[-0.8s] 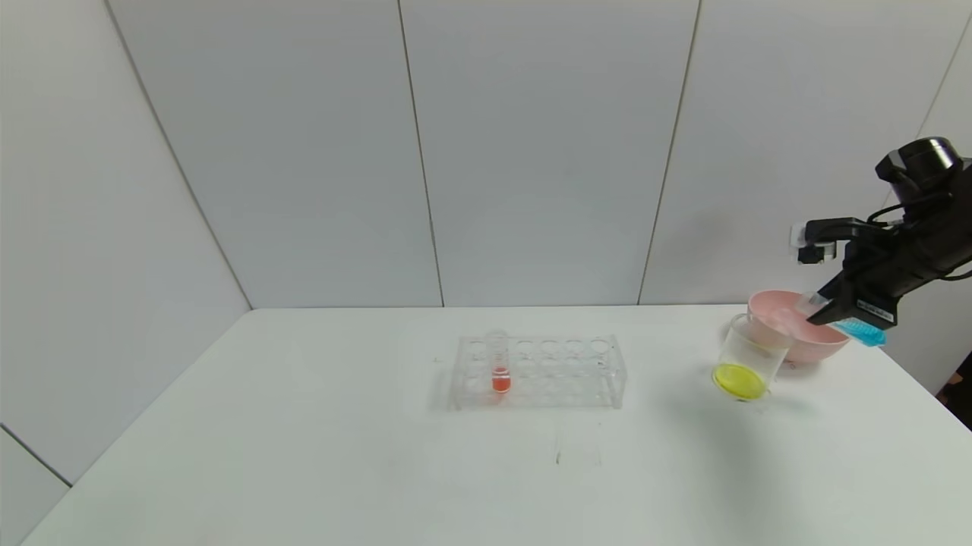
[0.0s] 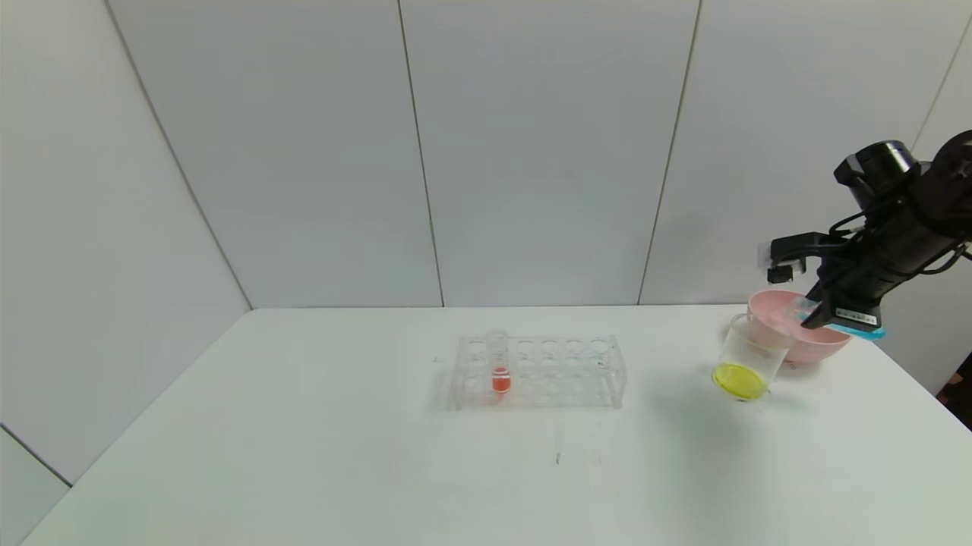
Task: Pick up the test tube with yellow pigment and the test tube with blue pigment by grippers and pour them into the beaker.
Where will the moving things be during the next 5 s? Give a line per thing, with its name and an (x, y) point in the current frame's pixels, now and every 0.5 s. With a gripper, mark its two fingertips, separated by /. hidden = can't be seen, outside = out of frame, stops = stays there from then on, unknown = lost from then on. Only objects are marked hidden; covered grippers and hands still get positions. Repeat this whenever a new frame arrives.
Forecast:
test tube with blue pigment: (838, 320) (821, 316) (823, 313) (830, 306) (837, 299) (842, 293) (802, 263) (754, 227) (770, 231) (823, 236) (807, 254)
robot's right gripper: (805, 320)/(805, 305) (788, 317)/(788, 301) (790, 316)/(789, 300) (798, 318)/(795, 301) (800, 310)/(797, 293) (810, 304)/(805, 287) (767, 297)/(768, 281) (734, 212)/(745, 205) (767, 202)/(780, 198) (823, 209)/(839, 209) (807, 227)/(822, 227)

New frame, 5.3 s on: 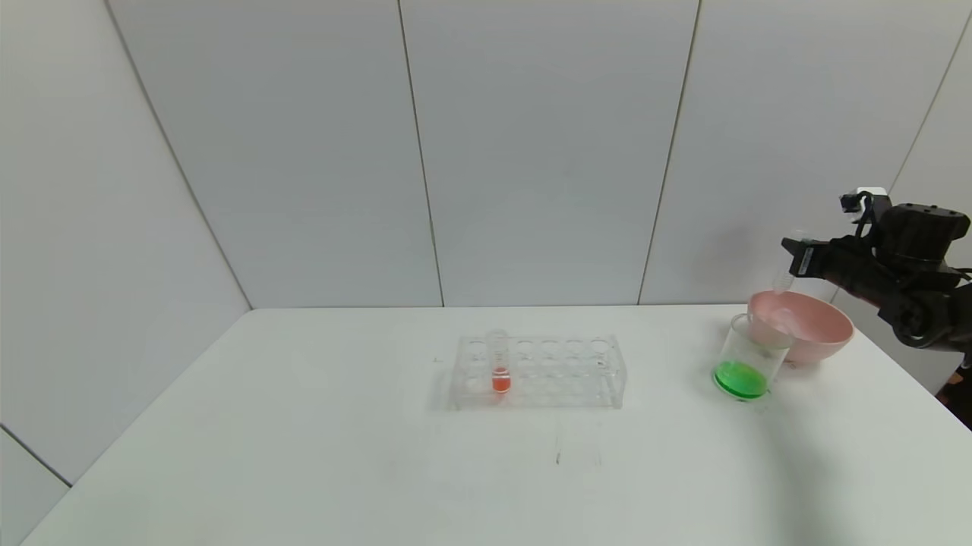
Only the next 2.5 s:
test tube with blue pigment: (790, 265) (783, 318) stops
robot's right gripper: (788, 241)/(804, 242) (772, 247)/(811, 248) (749, 226)/(798, 225) (784, 191)/(848, 187) outside outside

